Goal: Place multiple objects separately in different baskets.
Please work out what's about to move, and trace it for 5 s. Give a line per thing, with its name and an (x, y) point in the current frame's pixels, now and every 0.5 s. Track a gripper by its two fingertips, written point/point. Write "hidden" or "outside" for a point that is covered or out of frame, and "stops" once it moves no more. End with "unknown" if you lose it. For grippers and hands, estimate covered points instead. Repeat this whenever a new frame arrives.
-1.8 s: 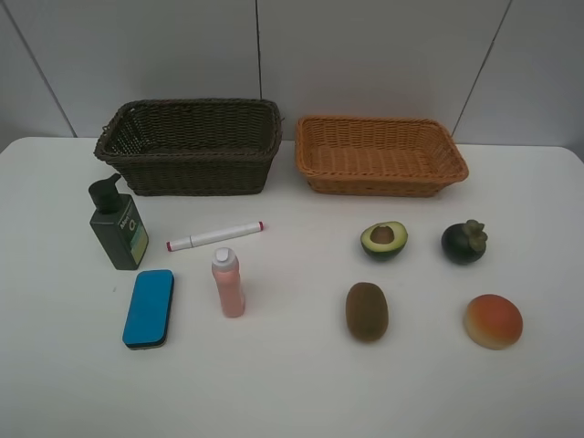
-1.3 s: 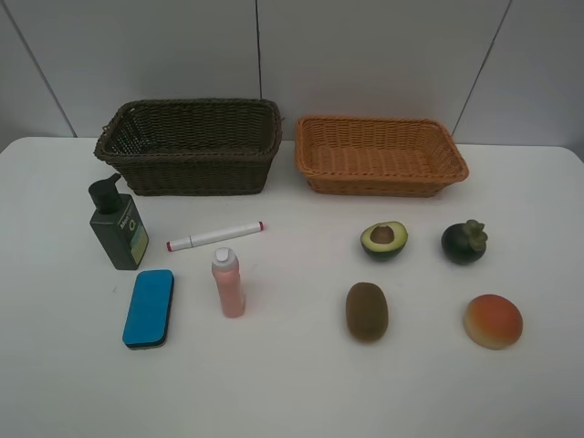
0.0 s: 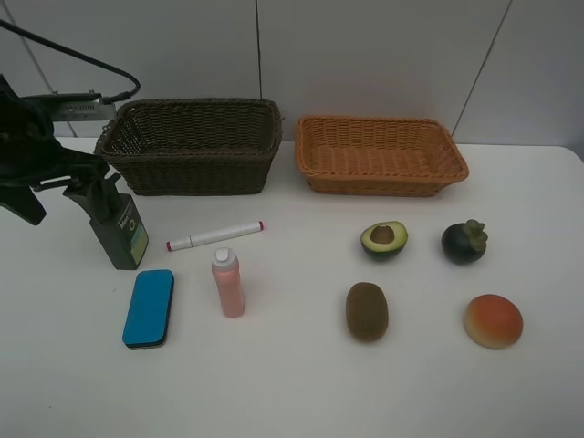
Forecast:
dark green pump bottle: (119, 225) (123, 223) (123, 222) (124, 222) (124, 222) (124, 163) (123, 110) (156, 120) (180, 133) stops
left gripper: (38, 224)/(104, 222) (68, 219)/(127, 212) (88, 216)/(145, 208) (99, 225)/(158, 215) (103, 231)/(149, 223) (112, 169)/(139, 165) (112, 116)/(137, 113) (107, 113)/(145, 110) (100, 96)/(149, 92) (154, 108)/(192, 117) (213, 143)/(238, 167)

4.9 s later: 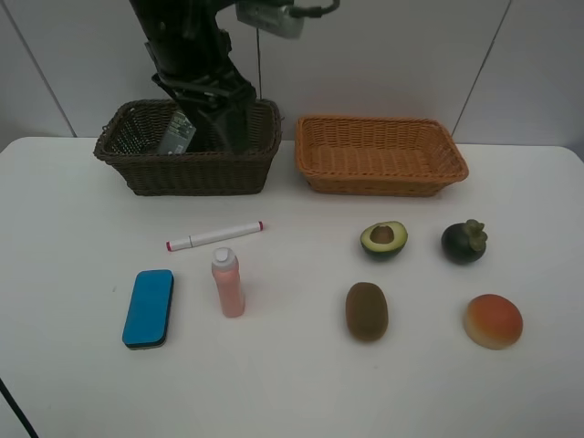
white marker with red ends: (215, 236) (215, 236) (215, 236) (228, 200) (241, 164) (245, 145) (238, 147) stops
left gripper: (215, 130)/(240, 153) (204, 200)/(230, 227) (214, 228)/(237, 251) (227, 191)/(248, 210) (241, 154)/(259, 169) (241, 127)/(258, 141) (226, 112)/(243, 128) (192, 110)/(225, 124) (116, 164)/(183, 168) (58, 261)/(140, 253) (68, 321)/(146, 305)

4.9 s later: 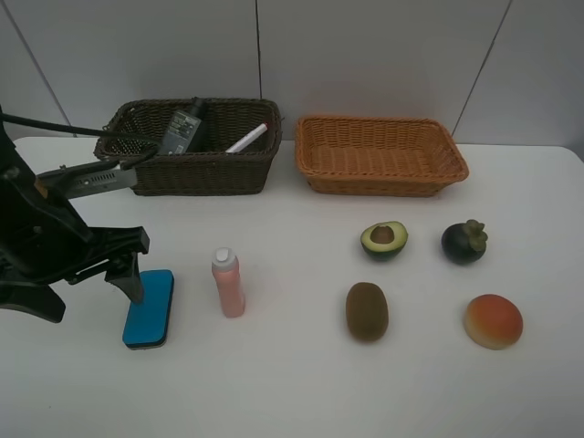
blue whiteboard eraser: (149, 308) (149, 308) (149, 308) (151, 295) (164, 226) (177, 157) (191, 102) (210, 121) (229, 141) (236, 149) (236, 149)
left gripper: (57, 321)/(139, 303) (96, 320)/(166, 306) (116, 310)/(180, 298) (123, 296)/(183, 286) (140, 227)/(190, 217) (157, 158)/(197, 147) (172, 102)/(205, 91) (172, 120)/(217, 108) (173, 137)/(228, 125) (183, 192)/(257, 187) (173, 251)/(253, 253)

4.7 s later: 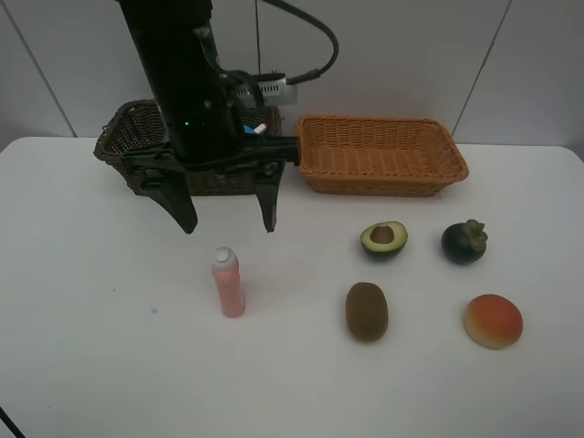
pink bottle with white cap: (229, 283) (229, 283) (229, 283) (229, 283) (229, 283) (237, 261) (214, 104) (169, 117) hidden hidden hidden
left gripper: (189, 233)/(270, 231) (163, 265)/(241, 270) (182, 279)/(254, 282) (197, 289)/(262, 291) (203, 290)/(256, 291) (222, 268)/(251, 268) (198, 109)/(228, 109) (147, 108)/(183, 106) (117, 112)/(167, 110) (100, 114)/(158, 112) outside

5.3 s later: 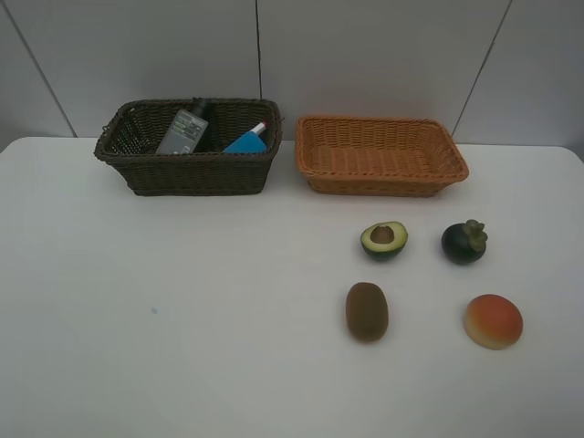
right gripper: outside outside outside outside outside outside outside (469, 307)/(540, 309) (463, 318)/(531, 317) (457, 329)/(522, 326) (453, 339)/(515, 334)

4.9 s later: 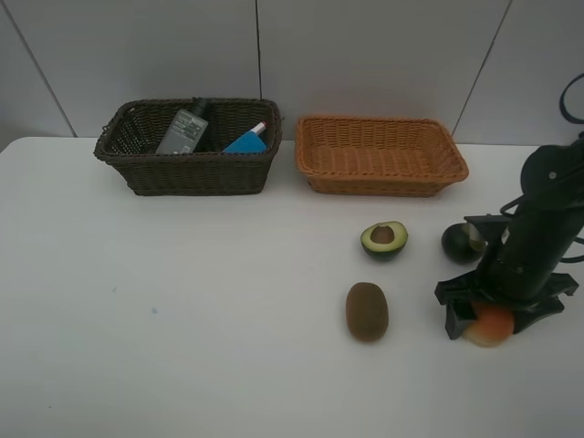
round orange bread bun: (487, 321) (492, 326) (481, 233) (456, 160) (431, 152) (405, 143) (393, 140) stops
dark mangosteen: (464, 242) (464, 242) (464, 242) (464, 242) (464, 242) (464, 242) (464, 242) (465, 242) (467, 242) (470, 211) (435, 141)
right gripper: (452, 339)/(515, 333) (462, 343)/(518, 337) (454, 250)/(504, 245) (444, 192)/(494, 185) (443, 207)/(496, 199) (443, 222)/(497, 213) (443, 234)/(496, 228) (444, 245)/(494, 241) (444, 256)/(489, 253) (443, 228)/(487, 226) (411, 157)/(453, 154)

